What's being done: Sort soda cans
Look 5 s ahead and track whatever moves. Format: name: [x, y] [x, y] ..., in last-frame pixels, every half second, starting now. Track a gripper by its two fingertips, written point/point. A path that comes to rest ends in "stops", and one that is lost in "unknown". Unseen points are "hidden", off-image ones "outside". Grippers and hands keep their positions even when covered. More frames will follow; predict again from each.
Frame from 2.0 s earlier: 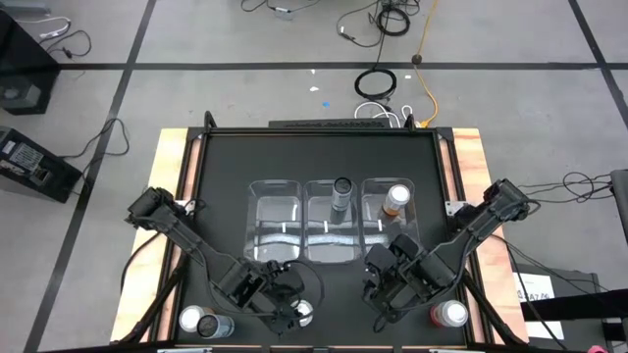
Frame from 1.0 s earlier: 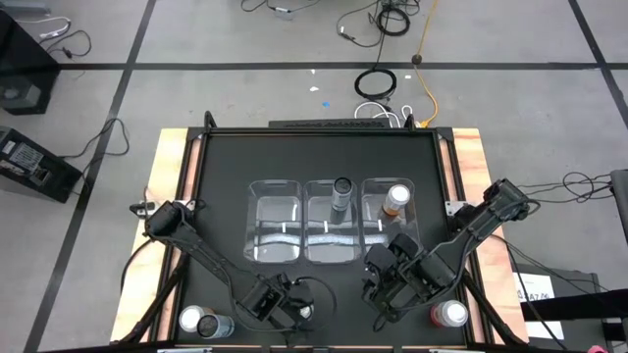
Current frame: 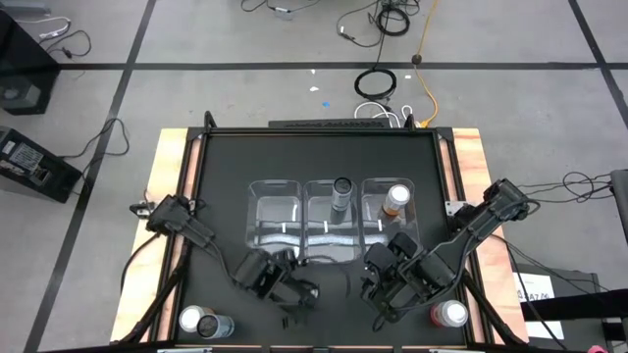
red can with white top: [307, 292] hidden hidden [269, 208] [279, 207] [288, 206] stops
robot's left gripper: [302, 280]/[306, 305] [287, 225]/[291, 250] [262, 189]/[265, 212] [265, 196]/[269, 214] [281, 197]/[283, 215] [281, 192]/[285, 210] [285, 190]/[289, 208] [285, 191]/[289, 213] [277, 188]/[282, 211] [242, 189]/[255, 209] [219, 225]/[234, 242]
robot's right gripper: [362, 278]/[376, 256] [361, 277]/[376, 256] [354, 264]/[373, 247] [344, 251]/[365, 238] [341, 246]/[361, 234] stops

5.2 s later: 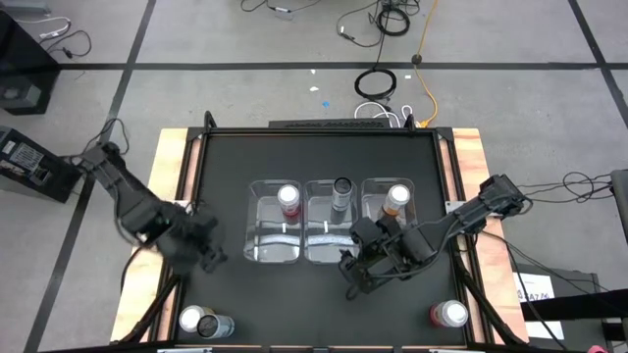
silver can with dark top: [216, 327] [216, 327] [216, 327] [216, 327] [216, 327] [216, 327] [216, 326] [217, 322] [232, 307] [257, 267] [281, 234]
robot's left gripper: [211, 243]/[227, 260] [205, 289]/[219, 309] [205, 307]/[219, 333] [203, 311]/[217, 338] [207, 309]/[218, 337] [207, 307]/[219, 334] [208, 310]/[216, 330] [210, 308]/[219, 328] [221, 297]/[228, 318] [244, 250]/[248, 273] [288, 202]/[290, 224]

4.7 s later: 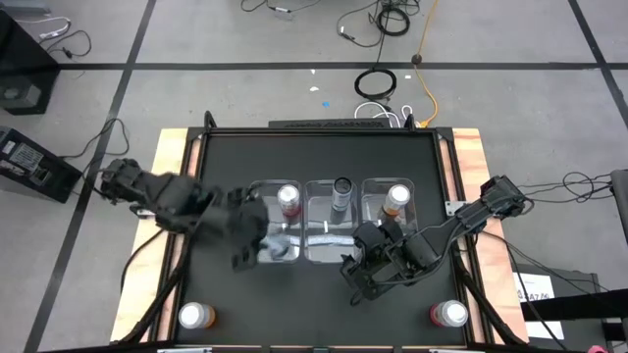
silver can with dark top: [270, 244] [290, 226] [311, 207] [323, 196] stops
robot's left gripper: [264, 224]/[267, 246] [304, 195]/[306, 215] [316, 188]/[320, 206] [319, 183]/[324, 199] [319, 179]/[324, 196] [318, 180]/[325, 198] [308, 178]/[315, 198] [283, 173]/[293, 193] [260, 202]/[267, 228] [255, 253]/[260, 281] [251, 270]/[257, 296]
robot's right gripper: [342, 256]/[360, 239] [341, 255]/[360, 240] [341, 258]/[360, 243] [342, 260]/[361, 245] [342, 261]/[361, 246] [344, 265]/[362, 249] [344, 266]/[362, 250] [342, 263]/[361, 246] [335, 275]/[352, 257] [330, 283]/[345, 262] [331, 286]/[345, 264]

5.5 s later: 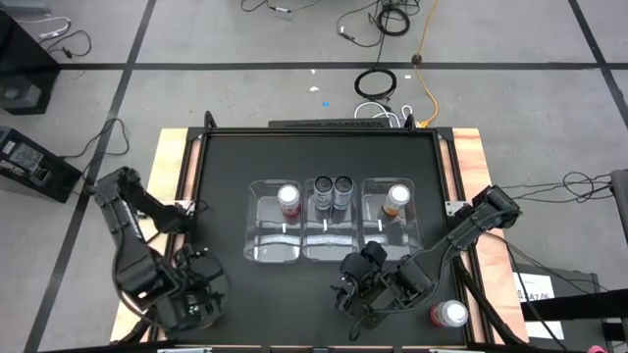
robot's left gripper: [213, 272]/[223, 297] [209, 284]/[217, 307] [196, 280]/[200, 303] [190, 290]/[192, 315] [185, 294]/[188, 318] [186, 304]/[191, 325] [187, 302]/[192, 323] [193, 300]/[196, 327] [193, 299]/[197, 328] [189, 298]/[195, 327] [187, 301]/[192, 329]

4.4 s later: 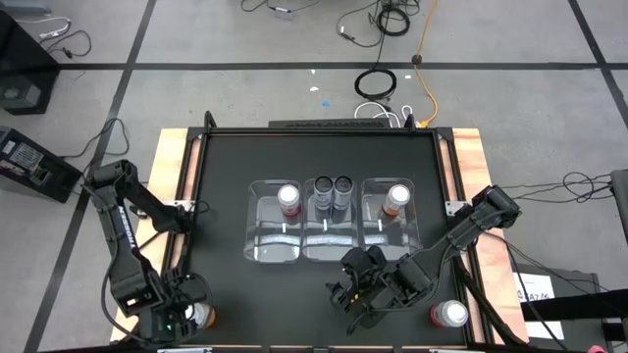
orange can with white top: [197, 317] [197, 316] [197, 315] [197, 314] [235, 302] [272, 289] [319, 289] [333, 283] [335, 284] [339, 286] [339, 289]
robot's left gripper: [191, 298]/[196, 327] [188, 300]/[193, 328] [187, 301]/[192, 329] [189, 304]/[193, 326] [204, 303]/[208, 326] [258, 278]/[263, 300] [313, 277]/[318, 299] [321, 273]/[328, 294] [320, 273]/[329, 295] [327, 278]/[337, 299] [325, 280]/[336, 301]
robot's right gripper: [327, 285]/[343, 266] [327, 284]/[343, 266] [327, 284]/[343, 266] [326, 285]/[342, 266] [341, 300]/[355, 278] [370, 303]/[385, 281] [404, 298]/[416, 273] [414, 299]/[425, 273] stops

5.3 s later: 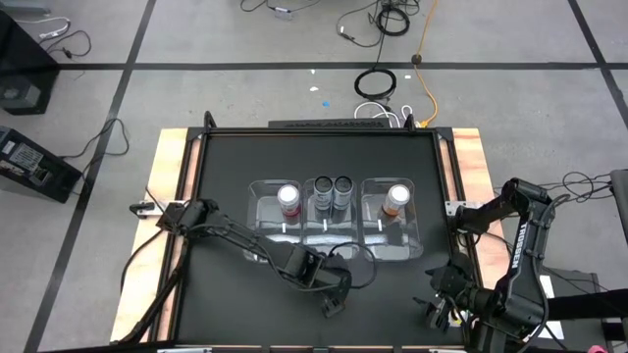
robot's left gripper: [326, 277]/[336, 299] [313, 277]/[322, 299] [317, 278]/[326, 301] [318, 277]/[326, 299] [318, 276]/[327, 298] [318, 276]/[327, 299] [318, 276]/[327, 298] [318, 277]/[326, 300] [318, 279]/[326, 302] [316, 281]/[325, 307] [312, 279]/[321, 307]

